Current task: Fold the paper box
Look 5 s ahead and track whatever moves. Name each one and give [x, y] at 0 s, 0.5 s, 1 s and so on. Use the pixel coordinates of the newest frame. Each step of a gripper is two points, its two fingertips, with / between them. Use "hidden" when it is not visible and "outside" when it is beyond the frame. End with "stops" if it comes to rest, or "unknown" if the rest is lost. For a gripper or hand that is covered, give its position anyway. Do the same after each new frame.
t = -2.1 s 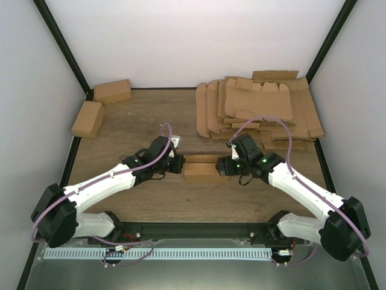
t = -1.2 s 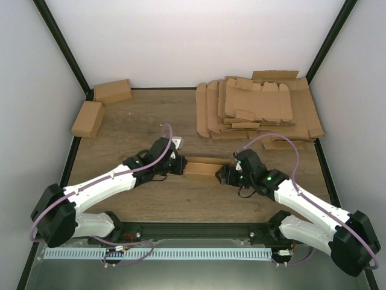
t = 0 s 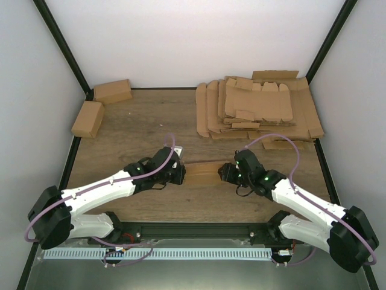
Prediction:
brown cardboard box: [204, 172] [204, 172] [201, 170] [196, 168] [195, 167] stops
robot's left gripper: [185, 171]/[185, 171] [184, 171]/[184, 171] [178, 168]/[178, 168] [174, 165]/[174, 165] [173, 164]/[173, 164] [172, 165]/[172, 165] [172, 165]/[172, 165] [166, 167]/[177, 169] [167, 167]/[176, 169] [169, 166]/[176, 167] [170, 166]/[177, 168]
robot's right gripper: [219, 171]/[230, 174] [220, 166]/[236, 169] [221, 163]/[236, 162] [217, 165]/[230, 162] [217, 166]/[227, 163] [218, 160]/[224, 159] [217, 155]/[217, 155] [216, 157]/[216, 157] stops

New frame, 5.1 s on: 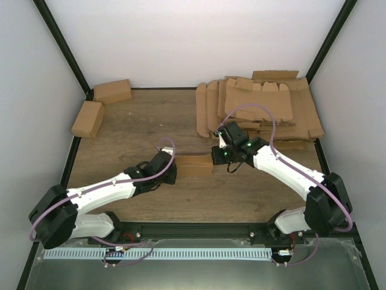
robot's left gripper: [169, 168]/[176, 169] [169, 169]/[176, 171] [169, 170]/[176, 171] [169, 168]/[179, 170] [168, 159]/[179, 159] [159, 162]/[167, 156] [163, 161]/[165, 159] [172, 158]/[172, 158] [172, 167]/[172, 167] [174, 159]/[174, 159] [181, 170]/[181, 170]
robot's right gripper: [213, 157]/[213, 157] [211, 158]/[212, 158] [212, 158]/[212, 158] [213, 159]/[213, 159] [213, 164]/[219, 164] [210, 165]/[223, 163] [210, 154]/[216, 154] [207, 155]/[207, 155] [208, 166]/[208, 166] [205, 151]/[205, 151] [205, 151]/[205, 151]

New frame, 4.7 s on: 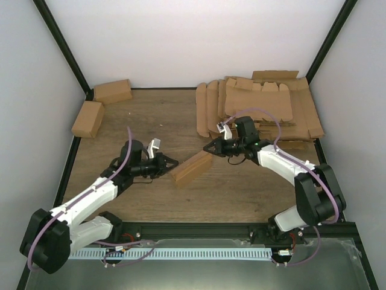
robot's left gripper: [178, 163]/[178, 163] [181, 175]/[181, 175] [183, 172]/[183, 172] [187, 185]/[187, 185] [189, 186]/[189, 186] [189, 181]/[189, 181] [188, 180]/[188, 179] [176, 175]/[183, 173] [169, 188]/[180, 182] [170, 190]/[180, 182] [173, 189]/[182, 182]
robot's right gripper: [204, 149]/[204, 149] [206, 154]/[206, 154] [205, 151]/[206, 151] [201, 151]/[201, 151] [201, 152]/[201, 152] [202, 148]/[202, 148] [205, 153]/[205, 153] [213, 147]/[215, 147] [215, 155]/[225, 154] [212, 155]/[227, 155] [210, 158]/[225, 157]

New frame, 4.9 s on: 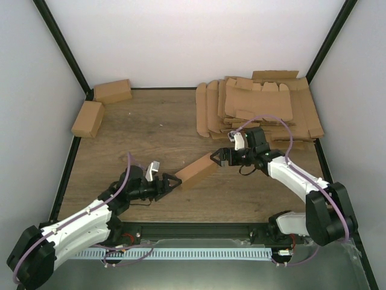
brown cardboard box: [197, 171] [197, 171] [198, 173] [200, 175] [201, 179] [200, 179] [201, 179] [200, 178] [200, 177] [198, 176] [198, 174]
robot's left gripper: [172, 189]/[182, 182] [173, 188]/[182, 181] [170, 170]/[183, 168] [169, 172]/[185, 173] [173, 173]/[190, 177] [181, 174]/[201, 180] [181, 178]/[201, 183] [175, 178]/[196, 183] [173, 189]/[193, 188] [182, 203]/[197, 195] [184, 204]/[195, 193]
robot's right gripper: [211, 157]/[226, 156] [209, 158]/[223, 158] [204, 162]/[220, 160] [208, 165]/[225, 164] [220, 180]/[236, 185] [220, 176]/[235, 181] [213, 183]/[221, 185] [204, 176]/[210, 179] [205, 158]/[217, 158] [207, 161]/[213, 162] [211, 159]/[213, 159]

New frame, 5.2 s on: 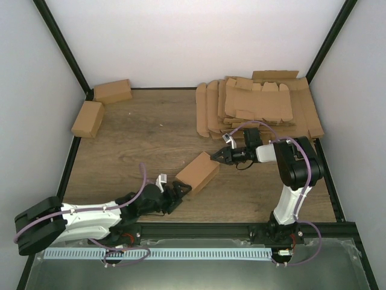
brown cardboard box: [198, 173] [200, 173] [200, 173] [199, 173] [196, 167] [170, 152] [137, 139] [127, 134] [116, 124] [110, 118] [110, 121]
robot's left gripper: [182, 199]/[191, 187] [182, 189]/[188, 177] [183, 191]/[189, 178] [185, 189]/[190, 179] [186, 184]/[189, 176] [165, 164]/[167, 156] [128, 156]/[129, 147] [121, 147]/[122, 139] [111, 135]/[111, 126] [104, 136]/[105, 118] [102, 146]/[103, 135]
robot's right gripper: [211, 158]/[213, 159] [211, 158]/[213, 159] [212, 158]/[213, 159] [212, 158]/[214, 158] [213, 156]/[216, 158] [218, 140]/[224, 141] [221, 145]/[228, 146] [222, 150]/[229, 151] stops

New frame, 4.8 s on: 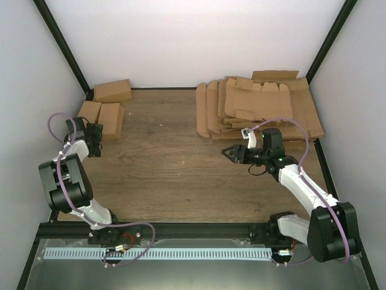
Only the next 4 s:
robot's left gripper: [98, 147]/[99, 127] [106, 143]/[106, 143] [107, 137]/[107, 137] [104, 143]/[105, 132] [126, 143]/[134, 128] [153, 158]/[167, 152] [155, 156]/[169, 153] [151, 155]/[165, 153] [132, 156]/[151, 155]
robot's right gripper: [223, 152]/[230, 152] [222, 152]/[230, 153] [223, 153]/[230, 154] [223, 154]/[232, 155] [225, 153]/[239, 153] [228, 164]/[242, 165] [235, 153]/[252, 156] [242, 127]/[263, 133] [238, 146]/[257, 149]

